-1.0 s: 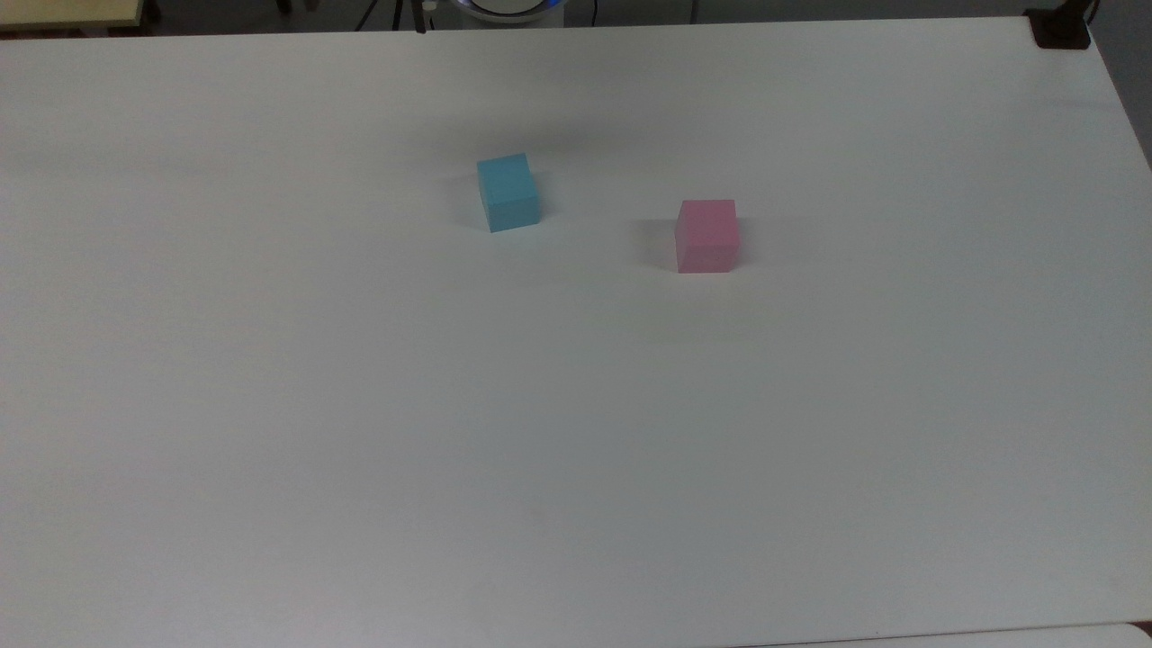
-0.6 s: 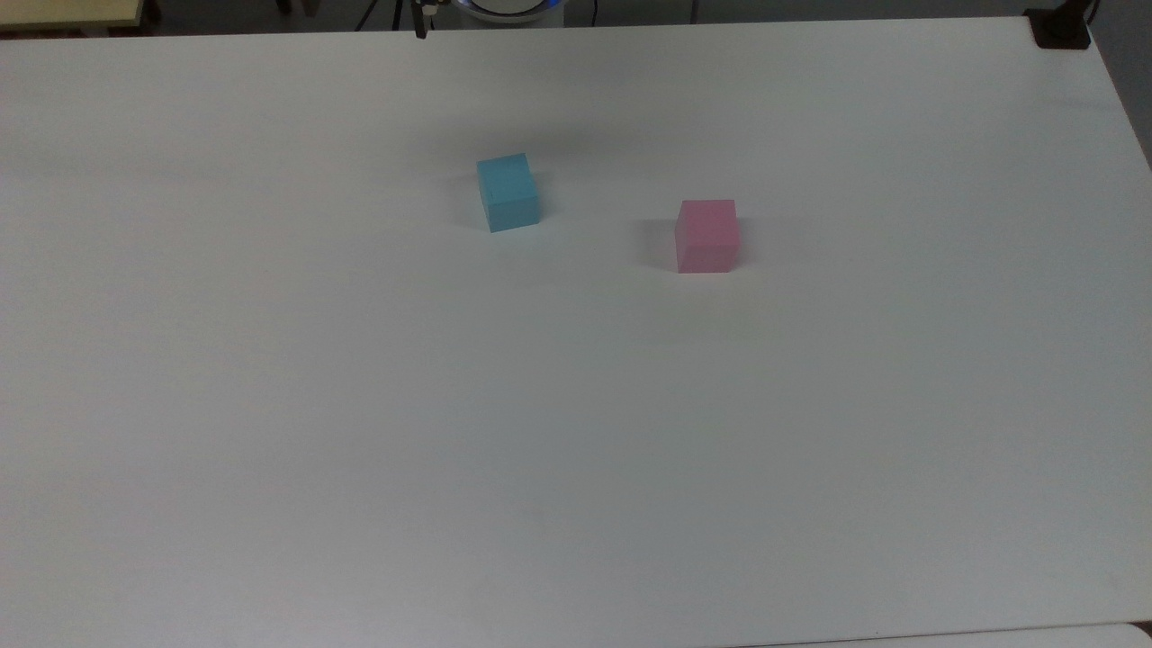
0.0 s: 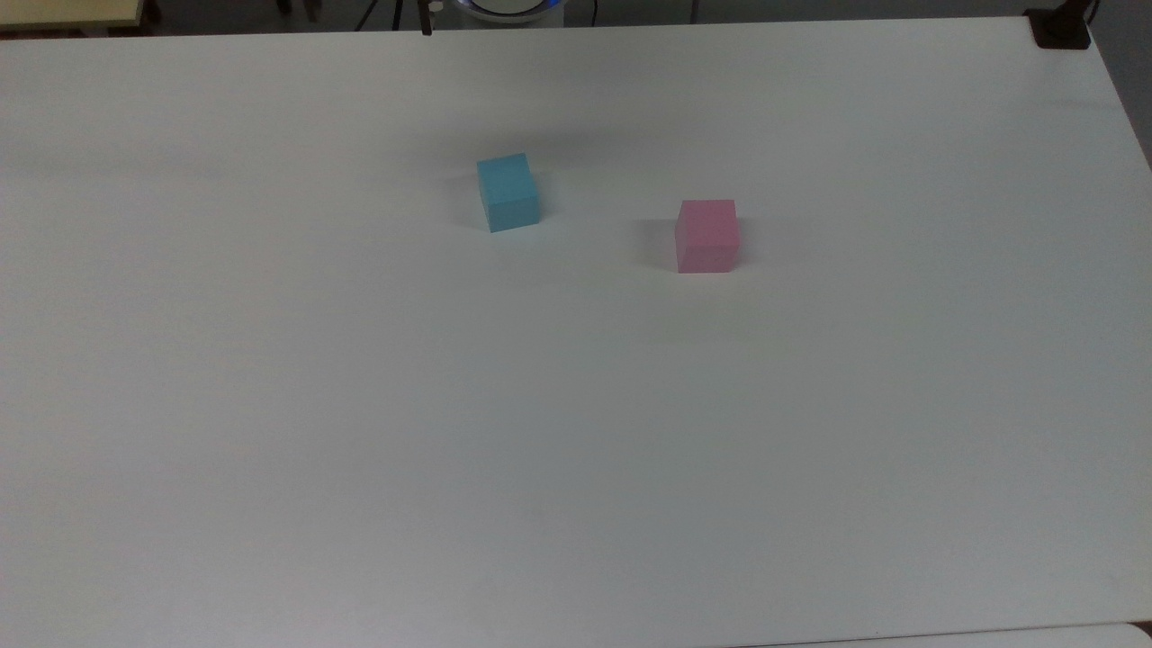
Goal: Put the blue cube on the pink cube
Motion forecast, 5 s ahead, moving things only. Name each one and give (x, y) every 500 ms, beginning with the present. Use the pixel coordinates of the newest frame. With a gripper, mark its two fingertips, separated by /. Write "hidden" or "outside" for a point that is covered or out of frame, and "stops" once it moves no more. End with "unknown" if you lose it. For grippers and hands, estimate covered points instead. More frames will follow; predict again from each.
blue cube: (508, 193) (508, 193) (508, 193) (508, 193) (511, 192) (522, 190) (549, 172) (660, 160) (696, 202) (714, 213) (711, 216)
gripper: (322, 23)/(425, 33) (349, 39)/(448, 34) (414, 92)/(496, 69) (476, 149)/(548, 126) (485, 183)/(555, 164) (503, 183)/(544, 173) (523, 161)/(565, 155) (646, 145)/(690, 145) (684, 186)/(727, 187) (699, 195)/(747, 196) (689, 188)/(772, 193)

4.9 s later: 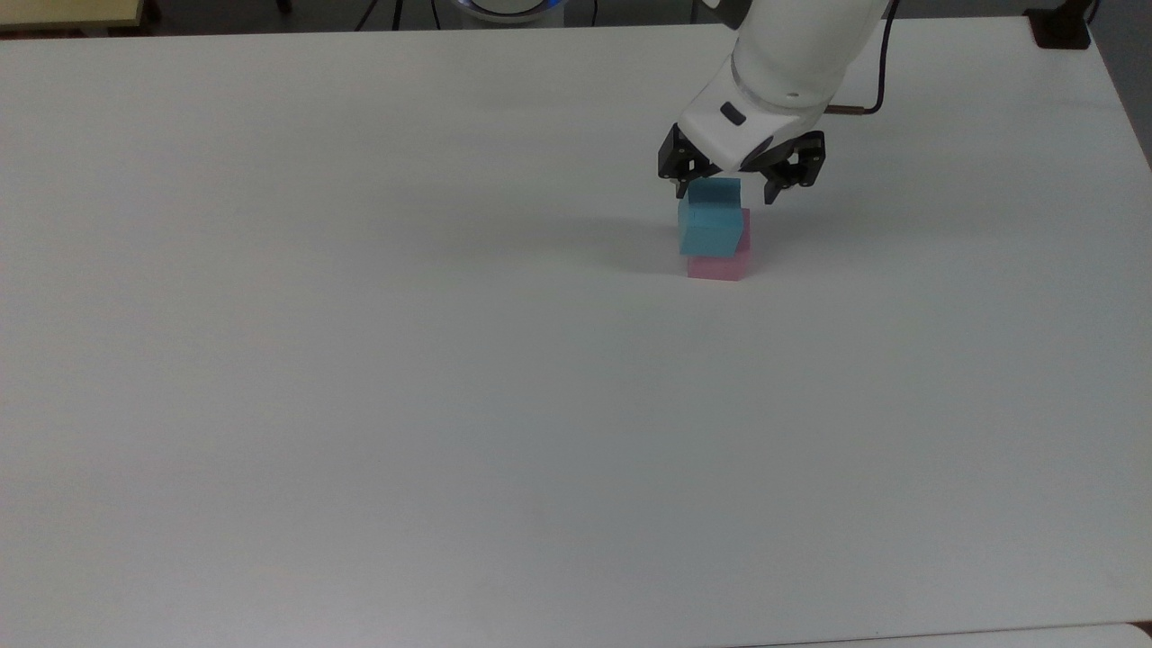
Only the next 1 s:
gripper: (689, 189)/(770, 194) (593, 54)/(687, 75) (406, 16)/(505, 35)

